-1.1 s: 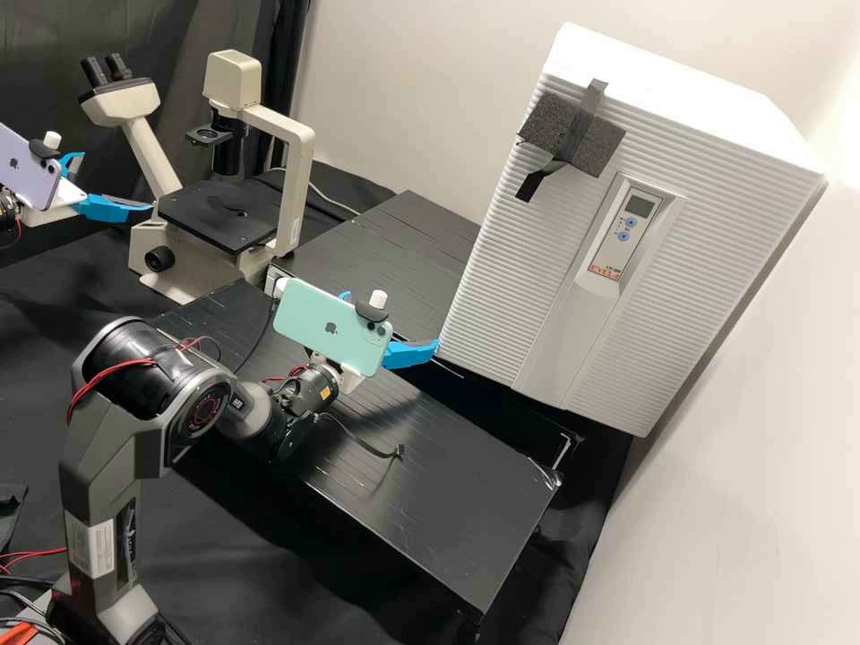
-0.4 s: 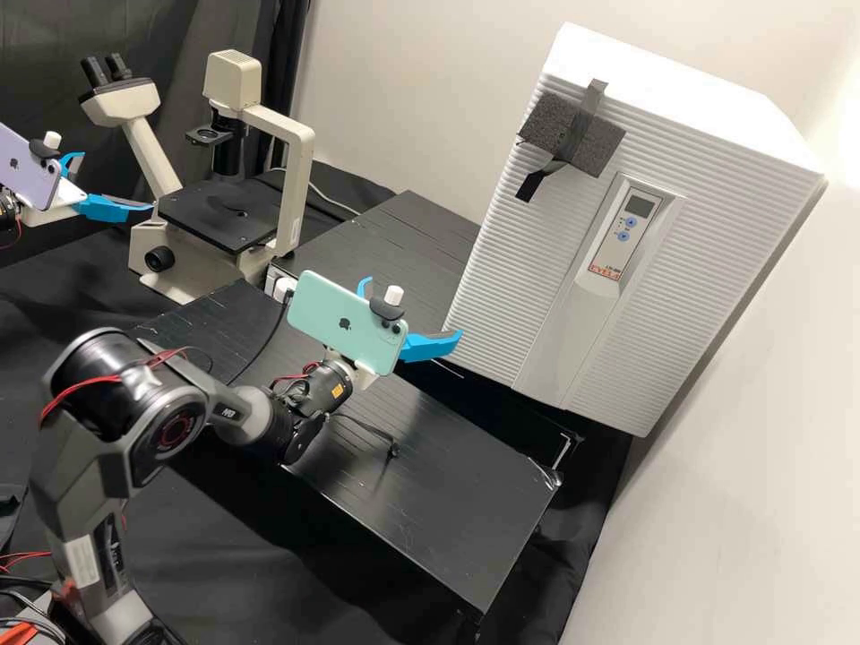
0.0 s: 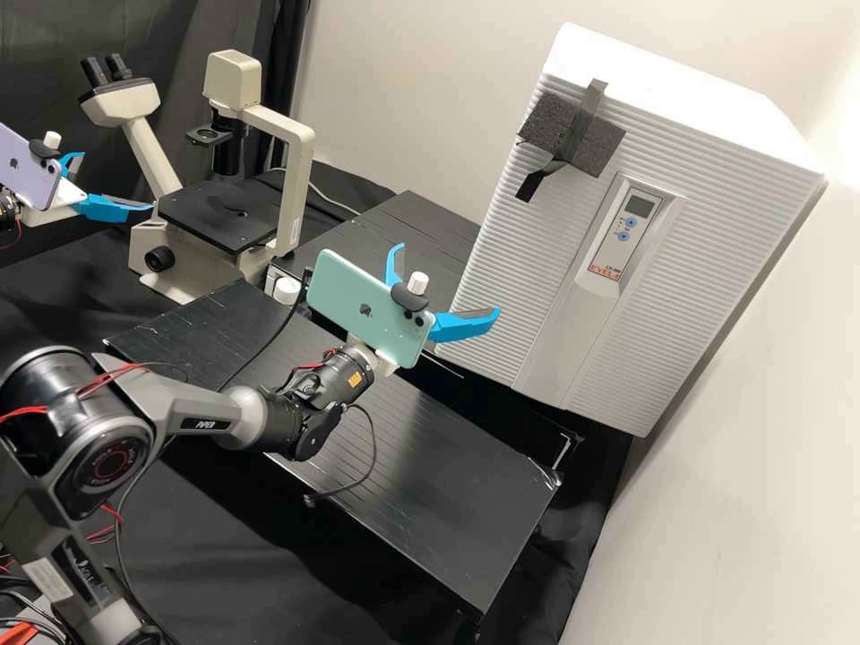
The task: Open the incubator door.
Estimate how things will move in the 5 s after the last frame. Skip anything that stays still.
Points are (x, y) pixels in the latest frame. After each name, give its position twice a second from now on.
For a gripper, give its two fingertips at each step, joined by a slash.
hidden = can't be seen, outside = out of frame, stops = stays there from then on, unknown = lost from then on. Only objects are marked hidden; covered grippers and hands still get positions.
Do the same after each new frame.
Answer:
robot's right gripper: (498, 322)/(403, 254) (512, 317)/(419, 244) (525, 316)/(444, 241) (539, 298)/(461, 218) (533, 284)/(455, 216) (539, 286)/(462, 218) (518, 258)/(503, 243) (519, 257)/(504, 243) (513, 253)/(497, 239) (508, 250)/(493, 237) (503, 247)/(488, 234)

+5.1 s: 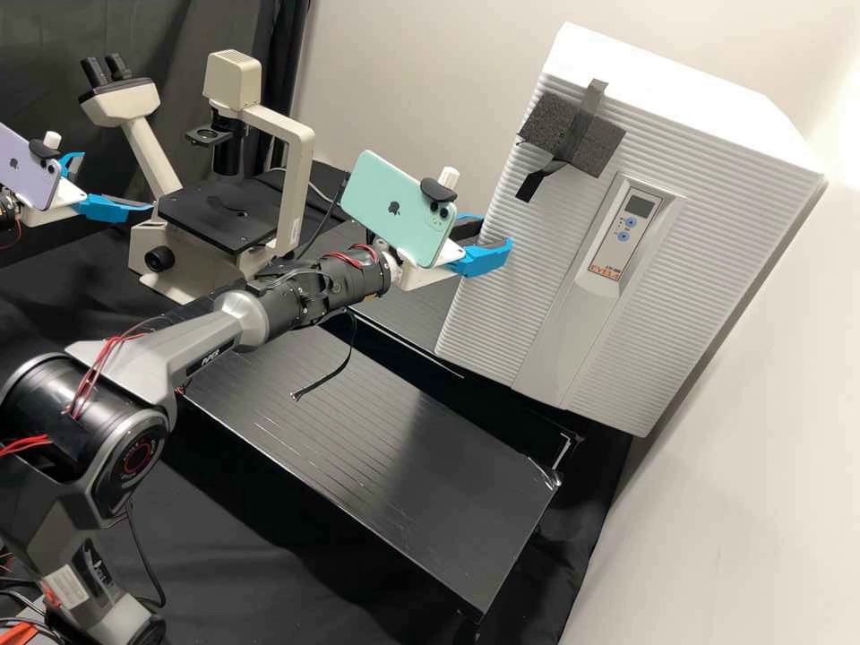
white ribbed incubator door: (614, 258) (614, 258) (614, 258) (615, 259) (616, 261) (617, 263) (622, 272) (627, 280) (644, 305) (662, 331) (649, 319)
robot's right gripper: (502, 246)/(486, 233) (503, 249)/(487, 236) (502, 264)/(485, 252) (501, 275)/(484, 262) (501, 279)/(485, 265) (498, 289)/(482, 275) (498, 298)/(482, 282) (498, 303)/(483, 286) (509, 337)/(501, 310) (465, 286)/(387, 198) (397, 279)/(299, 221)

